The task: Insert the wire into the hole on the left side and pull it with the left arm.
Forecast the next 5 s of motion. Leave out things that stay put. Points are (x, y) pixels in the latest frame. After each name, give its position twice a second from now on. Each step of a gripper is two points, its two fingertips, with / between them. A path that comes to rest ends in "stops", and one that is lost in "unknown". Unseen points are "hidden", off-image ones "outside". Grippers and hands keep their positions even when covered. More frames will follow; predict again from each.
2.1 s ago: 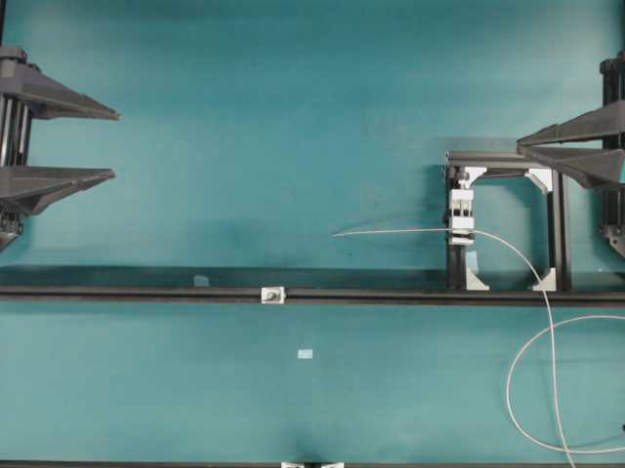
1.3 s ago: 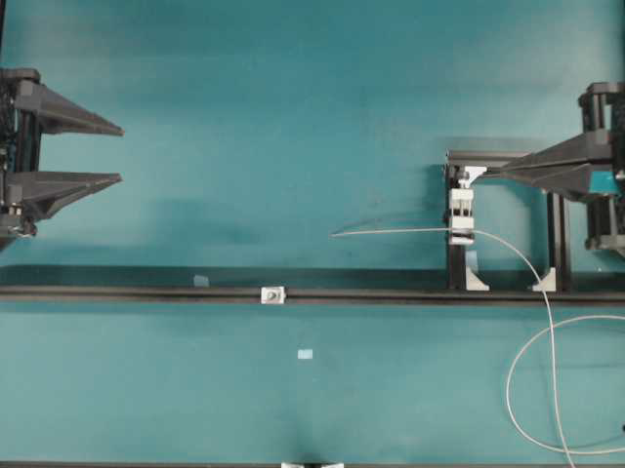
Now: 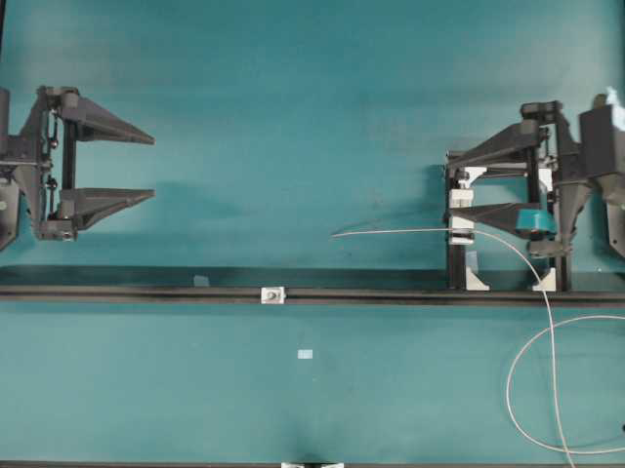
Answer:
thin white wire: (545, 300) (545, 300) (545, 300) (545, 300) (545, 300) (545, 300) (545, 300) (545, 299) (545, 298) (537, 299) (527, 304)
robot's left gripper: (156, 143)/(155, 198) (164, 148)/(164, 202) (168, 150)/(169, 203) (169, 151)/(169, 204) (169, 151)/(170, 204) (169, 151)/(170, 204) (169, 151)/(169, 204) (169, 151)/(170, 204) (169, 152)/(169, 204) (171, 150)/(172, 203) (175, 148)/(175, 201)
robot's right gripper: (462, 217)/(462, 166) (427, 222)/(429, 174) (401, 228)/(406, 182) (389, 232)/(395, 188) (380, 241)/(385, 197) (379, 239)/(384, 201) (378, 240)/(383, 203) (379, 227)/(380, 215) (379, 221)/(380, 218) (383, 204)/(383, 201) (394, 192)/(394, 189)

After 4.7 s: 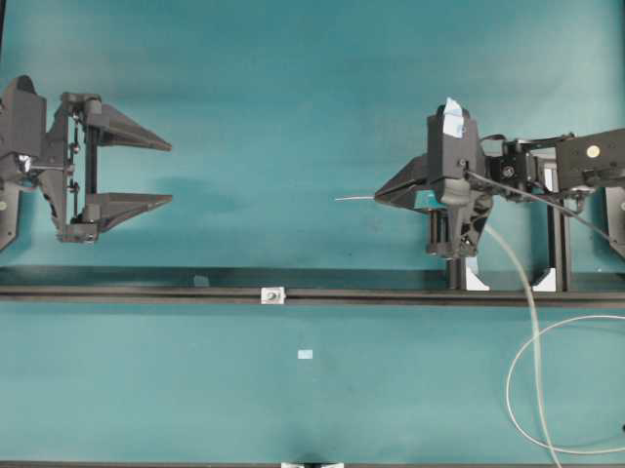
thin white wire: (531, 300) (525, 306) (521, 312) (527, 322) (530, 335) (527, 348) (525, 352) (526, 351) (526, 351) (525, 352) (518, 355)
robot's left gripper: (172, 149)/(173, 202) (175, 148)/(175, 201) (177, 166)/(175, 219) (196, 188)/(191, 239) (209, 210)/(202, 262) (215, 234)/(205, 285) (222, 244)/(211, 294) (224, 245)/(213, 294) (227, 246)/(216, 295) stops
robot's right gripper: (386, 199)/(387, 196) (394, 192)/(395, 189) (394, 223)/(394, 220) (379, 247)/(379, 244) (378, 273)/(378, 270) (363, 297)/(364, 294) (363, 297)/(363, 294) (367, 298)/(367, 295) (369, 299)/(369, 296) (367, 303)/(367, 300) (355, 299)/(356, 296)

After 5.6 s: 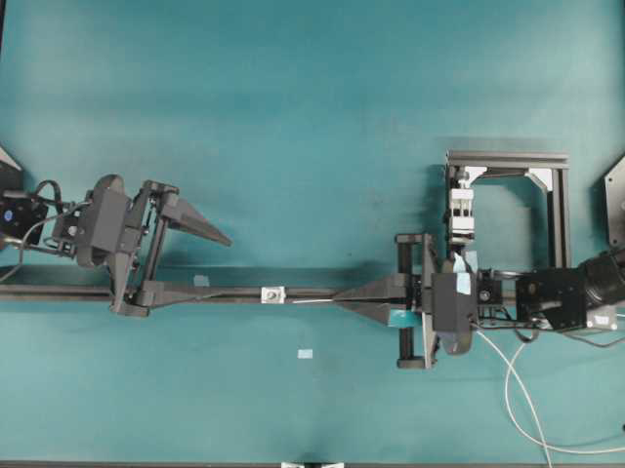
thin white wire: (506, 361) (500, 365) (496, 365) (487, 367) (480, 367) (473, 366) (469, 364) (466, 362) stops
robot's left gripper: (228, 246)/(217, 296) (229, 246)/(218, 295) (229, 246)/(217, 296) (228, 246)/(217, 296) (229, 246)/(218, 296) (229, 246)/(217, 296) (229, 246)/(218, 295) (229, 246)/(217, 296) (229, 246)/(218, 296) (242, 257)/(231, 306) (246, 276)/(238, 306)
robot's right gripper: (343, 305)/(343, 302) (338, 301)/(338, 298) (336, 300)/(336, 297) (326, 304)/(326, 301) (321, 305)/(321, 302) (310, 304)/(310, 301) (305, 302)/(305, 299) (301, 300)/(300, 297) (294, 301)/(294, 298) stops

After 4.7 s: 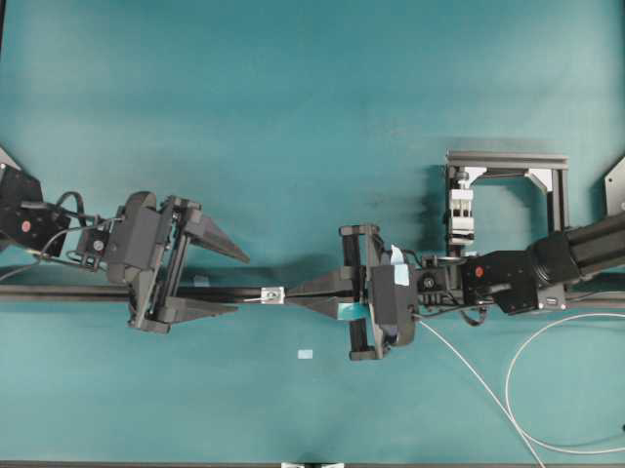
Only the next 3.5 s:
thin white wire: (463, 360) (463, 360) (463, 359) (462, 357) (452, 358) (426, 365) (412, 366) (406, 365)
robot's left gripper: (247, 265)/(235, 313) (244, 285)/(241, 298) (246, 294)/(246, 294) (246, 295)/(246, 295) (233, 301)/(233, 301) (189, 295)/(189, 295) (157, 288)/(157, 288) (156, 283)/(153, 292)
robot's right gripper: (294, 301)/(293, 298) (293, 301)/(293, 297) (293, 301)/(293, 298) (295, 303)/(295, 300) (295, 329)/(293, 284) stops

